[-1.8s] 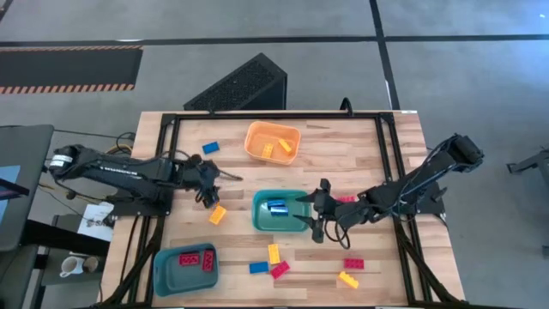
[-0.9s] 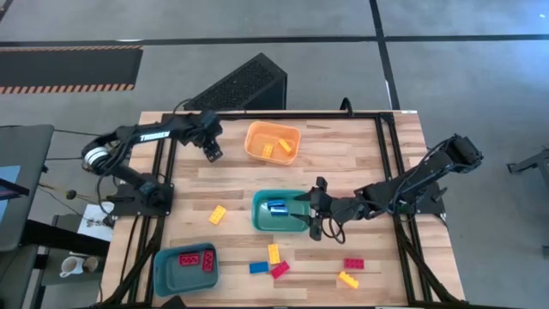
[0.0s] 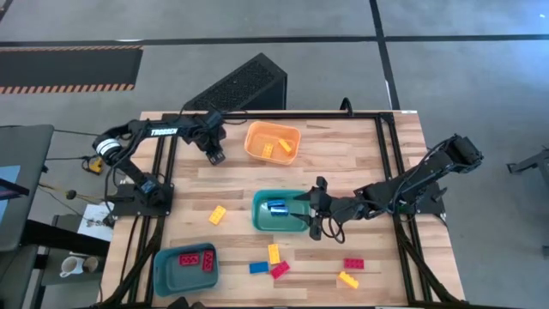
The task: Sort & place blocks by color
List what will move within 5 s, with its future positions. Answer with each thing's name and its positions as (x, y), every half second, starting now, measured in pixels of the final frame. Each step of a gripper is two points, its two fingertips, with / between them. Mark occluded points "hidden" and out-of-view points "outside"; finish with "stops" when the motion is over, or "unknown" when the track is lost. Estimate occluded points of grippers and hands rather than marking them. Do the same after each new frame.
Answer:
blue block: hidden (228, 152) (237, 168) (243, 180) (258, 194) (267, 205) (268, 208) (268, 214) (269, 220) stops
robot's left gripper: (213, 149)/(215, 152) (225, 151)/(227, 156) (234, 166)/(236, 171) (239, 182)/(240, 187) (252, 189)/(253, 195) (267, 209)/(266, 214) (266, 206)/(266, 214) (270, 199)/(270, 214) (269, 177)/(270, 191) (270, 182)/(271, 194) (273, 184)/(273, 196)

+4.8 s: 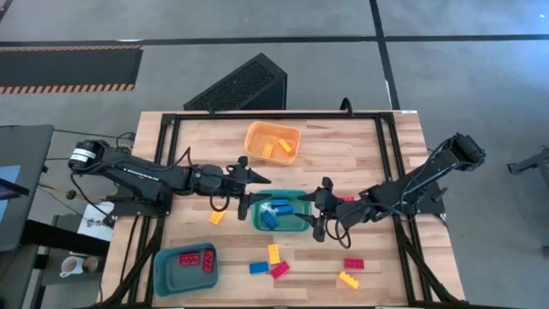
robot's left gripper: (271, 182)/(272, 194) (273, 187)/(272, 199) (273, 187)/(272, 199) (273, 188)/(272, 200) (273, 189)/(272, 201) (273, 192)/(271, 204) (260, 183)/(259, 195) (248, 180)/(247, 192) stops
robot's right gripper: (294, 214)/(298, 198) (294, 213)/(298, 197) (294, 210)/(299, 195) (294, 210)/(299, 195) (294, 210)/(299, 195) (294, 210)/(299, 195) (295, 210)/(299, 195) (293, 202)/(298, 187) stops

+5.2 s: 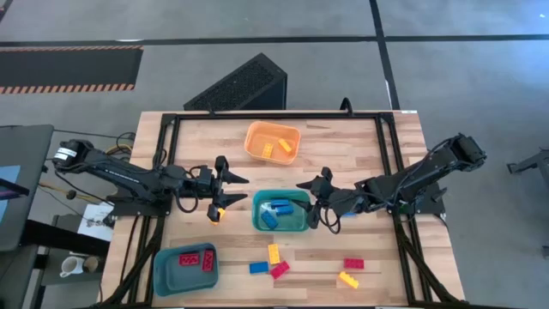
robot's right gripper: (291, 200)/(297, 186) (291, 199)/(297, 185) (291, 195)/(297, 181) (290, 197)/(296, 184) (286, 200)/(291, 187) (317, 196)/(324, 183) (341, 202)/(347, 190) (346, 217)/(352, 204) (351, 249)/(355, 235) (353, 259)/(355, 245) (355, 264)/(356, 248)

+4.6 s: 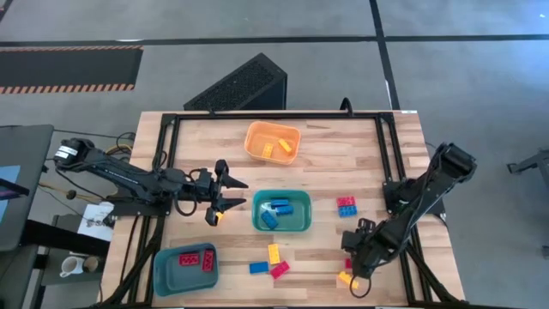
red block: (353, 264) (354, 264) (354, 264) (354, 264) (353, 264) (354, 262) (337, 227) (310, 203) (277, 198) (260, 199) (259, 198)
robot's left gripper: (248, 187)/(247, 199) (248, 187)/(247, 199) (249, 187)/(247, 200) (249, 187)/(247, 199) (249, 187)/(247, 199) (249, 186)/(247, 198) (249, 186)/(248, 198) (254, 188)/(254, 200) (254, 186)/(255, 203) (262, 184)/(265, 204) (262, 187)/(264, 201)
robot's right gripper: (352, 258)/(354, 243) (357, 266)/(357, 250) (358, 271)/(360, 254) (357, 274)/(359, 252) (355, 274)/(357, 252) (359, 269)/(361, 252) (343, 237)/(344, 232) (311, 209)/(313, 202) (279, 205)/(279, 198) (263, 208)/(262, 201) (263, 208)/(262, 201)

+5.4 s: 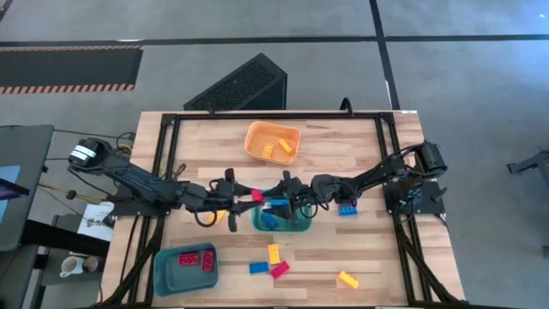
red block: (257, 197) (212, 229) (203, 251) (201, 263) stops
robot's left gripper: (261, 193)/(262, 198) (217, 227)/(215, 233) (205, 260)/(204, 266) (218, 238)/(216, 260) (232, 218)/(232, 235) (229, 208)/(228, 216) (229, 203)/(228, 210) (228, 205)/(228, 212) (219, 190)/(218, 196) (217, 189)/(216, 191) (217, 190)/(217, 190)

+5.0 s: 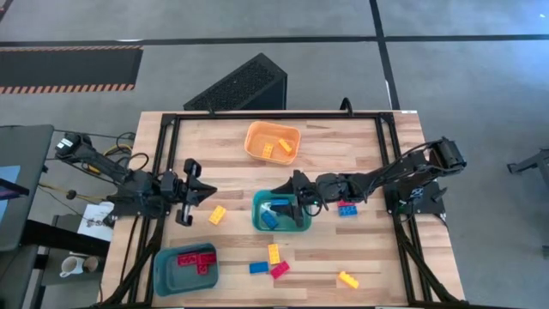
robot's left gripper: (217, 190)/(217, 190) (217, 182)/(217, 182) stops
robot's right gripper: (270, 209)/(271, 193) (271, 212)/(272, 195) (275, 220)/(275, 201) (306, 249)/(308, 231) (328, 274)/(335, 258) (335, 287)/(342, 272) (346, 284)/(355, 270) (352, 281)/(362, 267) (350, 277)/(360, 264) (348, 277)/(358, 266) (338, 267)/(340, 263)

